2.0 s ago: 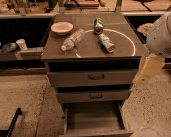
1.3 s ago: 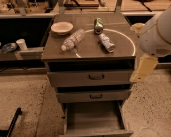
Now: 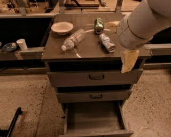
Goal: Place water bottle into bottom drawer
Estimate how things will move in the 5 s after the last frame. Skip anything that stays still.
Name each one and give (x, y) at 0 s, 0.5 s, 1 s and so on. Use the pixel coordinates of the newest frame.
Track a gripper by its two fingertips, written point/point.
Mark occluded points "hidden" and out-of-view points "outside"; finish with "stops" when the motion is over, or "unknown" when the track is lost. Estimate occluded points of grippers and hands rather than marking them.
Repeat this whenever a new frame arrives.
clear plastic water bottle: (74, 40) (74, 40) (74, 40) (74, 40) (74, 40) (74, 40) (76, 40) (76, 40) (75, 36) (78, 47) (94, 63)
robot gripper with yellow fingers: (105, 25)/(122, 73) (88, 24)/(112, 61) (72, 24)/(103, 50) (64, 30)/(96, 47) (61, 33)/(89, 45) (63, 37)/(84, 45) (69, 39)/(81, 44) (70, 37)/(80, 44) (69, 31)/(77, 43) (73, 40)/(80, 55) (90, 56)/(94, 70)

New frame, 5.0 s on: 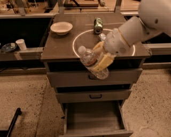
clear plastic water bottle: (94, 63) (103, 72) (101, 82) (93, 93) (85, 103) (84, 106) (83, 108) (83, 109) (82, 110) (81, 111) (79, 116)
robot gripper with yellow fingers: (90, 56)/(94, 70) (99, 66)/(102, 78) (99, 77)/(100, 88) (92, 87)/(92, 98) (86, 98)/(84, 108) (85, 100)/(82, 110) (83, 103)/(81, 112) (83, 104)/(80, 113) (82, 105)/(80, 114) (81, 107)/(79, 116) (78, 111)/(76, 121)

